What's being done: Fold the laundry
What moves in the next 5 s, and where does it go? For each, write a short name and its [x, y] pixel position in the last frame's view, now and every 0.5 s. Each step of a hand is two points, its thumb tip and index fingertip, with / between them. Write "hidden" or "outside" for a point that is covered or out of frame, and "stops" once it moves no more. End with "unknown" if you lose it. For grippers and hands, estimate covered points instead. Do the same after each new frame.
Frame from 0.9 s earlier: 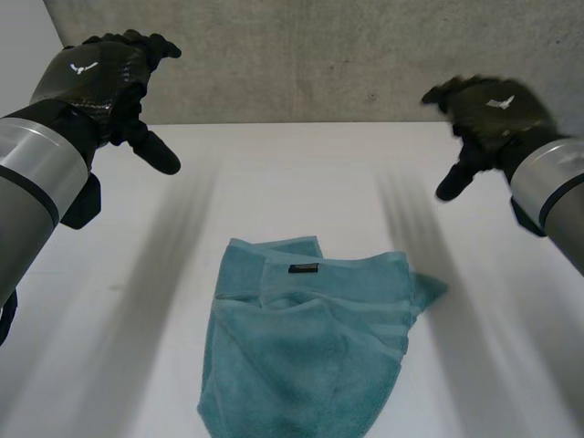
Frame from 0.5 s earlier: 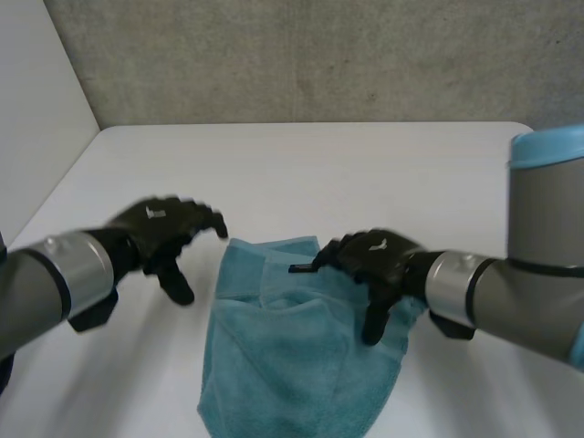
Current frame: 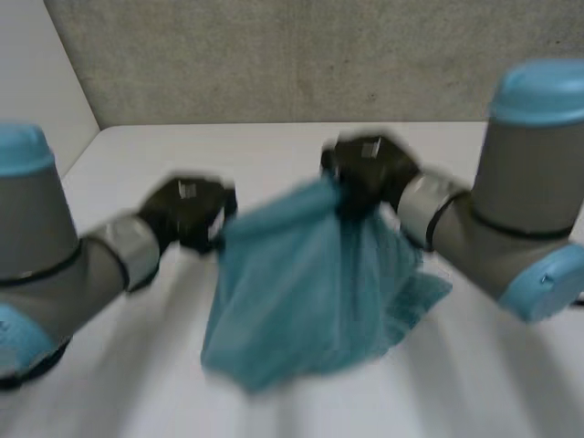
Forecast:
teal towel: [315, 287] [336, 239] [354, 280] [357, 283] [361, 279] [349, 181] [318, 180] [294, 258] [300, 261] [305, 260] [308, 262]
left robot hand: [214, 247]/[229, 224] [235, 276]/[252, 234] [220, 261]/[235, 201] [267, 269]/[307, 228] [268, 245]/[297, 220] [208, 168]/[224, 141] [170, 232]/[187, 193] [173, 302]/[208, 249] [160, 315]/[199, 255] [151, 340]/[182, 290] [142, 323]/[166, 283]
right robot hand: [345, 215]/[328, 178] [398, 237]/[375, 198] [422, 327]/[388, 276] [423, 337]/[388, 289] [428, 331]/[392, 284] [447, 200]/[422, 163] [451, 198]/[432, 159] [439, 295]/[416, 246] [440, 298]/[418, 250] [445, 296]/[425, 250] [445, 288]/[422, 241]

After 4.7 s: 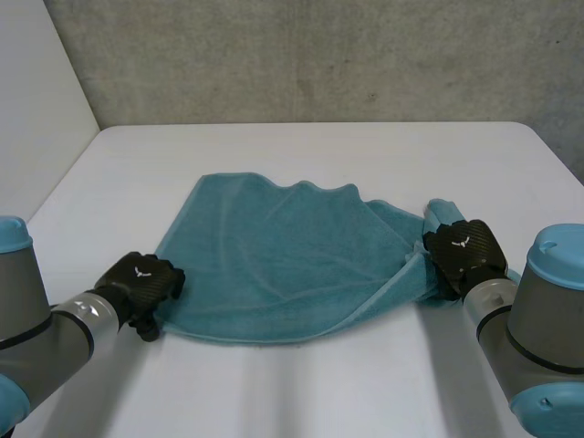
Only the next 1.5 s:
teal towel: [305, 261] [310, 263] [316, 265] [321, 267]
left robot hand: [151, 337]/[176, 295] [137, 314]/[159, 276] [123, 291]/[141, 256] [109, 268]/[124, 237]
right robot hand: [446, 294]/[428, 248] [445, 284]/[418, 236] [444, 274]/[408, 224] [443, 264]/[399, 212]

